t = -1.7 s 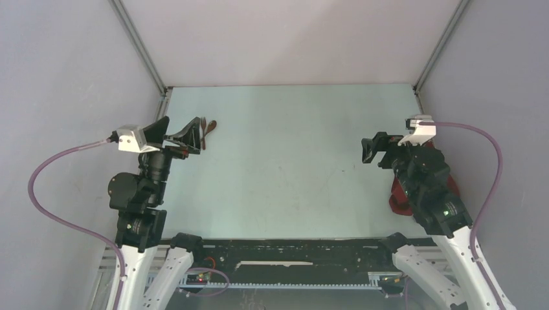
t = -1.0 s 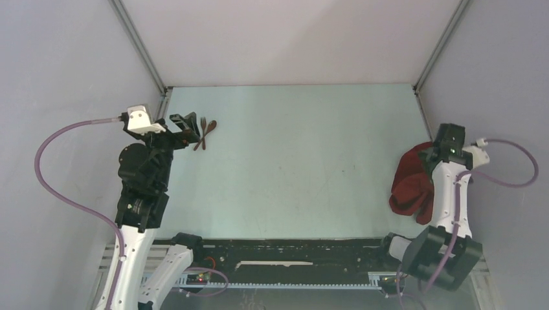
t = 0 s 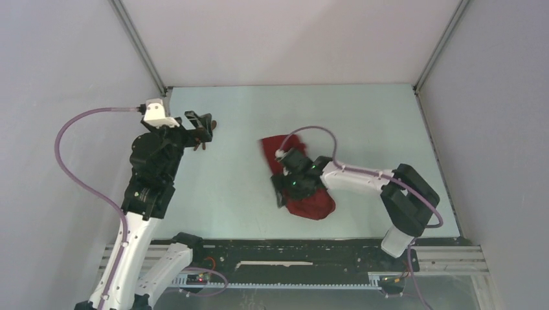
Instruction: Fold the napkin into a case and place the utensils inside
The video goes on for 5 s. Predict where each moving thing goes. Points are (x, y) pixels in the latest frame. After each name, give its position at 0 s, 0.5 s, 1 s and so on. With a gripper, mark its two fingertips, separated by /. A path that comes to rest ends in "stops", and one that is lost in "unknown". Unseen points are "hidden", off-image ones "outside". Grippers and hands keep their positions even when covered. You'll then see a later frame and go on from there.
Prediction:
dark red cloth napkin: (297, 177) (288, 181) stops
robot's left gripper: (182, 116)/(209, 113) (216, 180)/(233, 170) (221, 181)/(227, 173) (219, 180)/(230, 167) (221, 180)/(235, 167) (227, 179)/(241, 168) (228, 179)/(242, 168) (227, 180)/(242, 167) (228, 170)/(235, 163) (228, 173)/(236, 166) (230, 164)/(230, 164)
robot's right gripper: (282, 203)/(300, 197) (289, 170)/(306, 166) (268, 173)/(279, 167) (277, 182)/(284, 175) (281, 177)/(286, 172) (280, 174)/(286, 167) (277, 176)/(285, 168) (280, 174)/(282, 172) (283, 171)/(283, 171) (288, 169)/(288, 169) (302, 155)/(302, 155)

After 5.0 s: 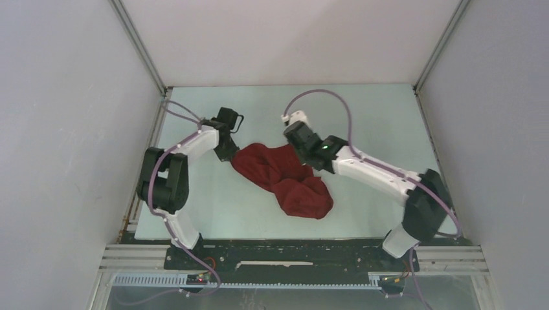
dark red cloth napkin: (285, 179) (278, 121) (287, 132) (304, 152) (303, 158) stops
robot's left gripper: (229, 158)/(229, 158) (172, 91)/(172, 91) (202, 54)/(202, 54) (260, 83)/(263, 83) (233, 89)/(251, 82) (238, 174)/(256, 168) (235, 171)/(253, 165) (235, 170)/(253, 163) (234, 169)/(251, 162) (233, 168)/(250, 162) (229, 170)/(246, 162)
robot's right gripper: (308, 151)/(308, 151) (378, 117)/(378, 117) (404, 75)/(404, 75) (383, 103)/(387, 104) (368, 132)/(386, 139) (332, 187)/(348, 195) (337, 193)/(356, 205) (356, 220)/(367, 227) (352, 222)/(361, 230) (348, 221)/(357, 229) (351, 223)/(353, 226)

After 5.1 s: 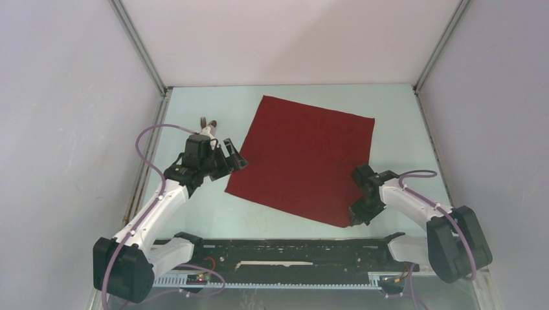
dark red cloth napkin: (303, 161) (305, 161) (305, 161) (305, 161) (304, 161) (297, 164) (295, 166) (302, 167) (309, 162) (315, 146) (310, 154)
robot's left gripper: (229, 170)/(246, 162) (221, 188)/(231, 180) (223, 195)/(234, 186) (227, 195)/(236, 188) (230, 190)/(230, 190) (221, 187)/(221, 187) (197, 128)/(197, 128) (228, 59)/(228, 59) (272, 102)/(272, 102) (283, 78)/(283, 78) (250, 127)/(250, 127)
robot's right gripper: (353, 225)/(353, 225) (356, 224)/(356, 224) (356, 223)/(356, 223) (356, 222)/(356, 222) (356, 221)/(356, 221) (355, 225)/(355, 225) (380, 177)/(380, 177) (396, 110)/(396, 110) (379, 132)/(379, 132) (388, 121)/(388, 121) (359, 168)/(359, 168)

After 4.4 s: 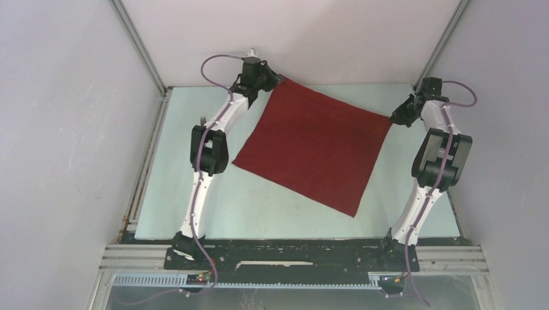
dark red cloth napkin: (316, 146) (311, 153) (305, 160) (301, 166) (299, 166) stops
robot's left gripper: (282, 78)/(282, 78) (254, 124)/(254, 124) (240, 156)/(240, 156) (237, 161)/(237, 161) (235, 160)/(235, 160) (235, 161)/(235, 161) stops
robot's right gripper: (389, 121)/(389, 121) (360, 161)/(360, 161) (357, 192)/(357, 192) (353, 196)/(353, 196) (351, 198)/(351, 198) (349, 203)/(349, 203) (348, 204)/(348, 204) (349, 203)/(349, 203) (349, 208)/(349, 208) stops

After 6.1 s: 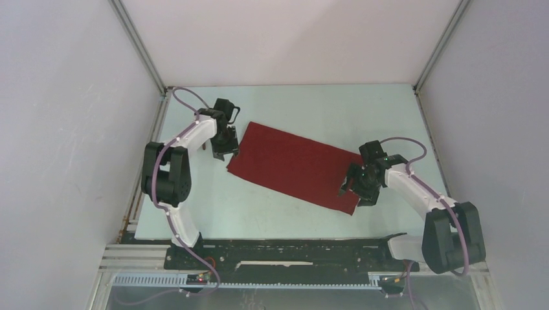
robot's left gripper: (224, 159)/(234, 157) (226, 159)/(234, 158) (231, 160)/(233, 160) (232, 157)/(232, 157) (232, 151)/(232, 151) (226, 153)/(236, 153) (231, 162)/(246, 159) (229, 164)/(244, 160) (226, 155)/(243, 151) (241, 147)/(256, 142) (266, 130)/(274, 119)
robot's right gripper: (340, 196)/(358, 204) (341, 196)/(358, 205) (341, 196)/(359, 204) (341, 195)/(358, 203) (340, 194)/(358, 203) (336, 193)/(357, 203) (326, 199)/(347, 208) (340, 192)/(360, 203) (350, 180)/(365, 190) (342, 173)/(361, 185) (331, 139)/(344, 151)

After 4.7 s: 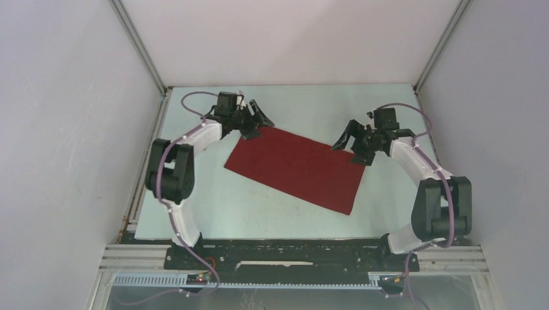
robot's left gripper: (261, 134)/(273, 124) (262, 125)/(267, 113) (259, 123)/(264, 110) (264, 111)/(268, 98) (259, 117)/(263, 104) (284, 118)/(291, 106) (288, 132)/(293, 119) (276, 125)/(281, 110) (272, 109)/(282, 95) (264, 131)/(276, 122) (258, 130)/(269, 120)
robot's right gripper: (333, 149)/(350, 161) (340, 140)/(349, 154) (356, 141)/(363, 157) (340, 136)/(350, 150) (358, 145)/(364, 162) (320, 128)/(330, 141) (313, 133)/(319, 148) (346, 134)/(352, 151) (356, 163)/(374, 178) (348, 186)/(362, 195) (350, 190)/(359, 194)

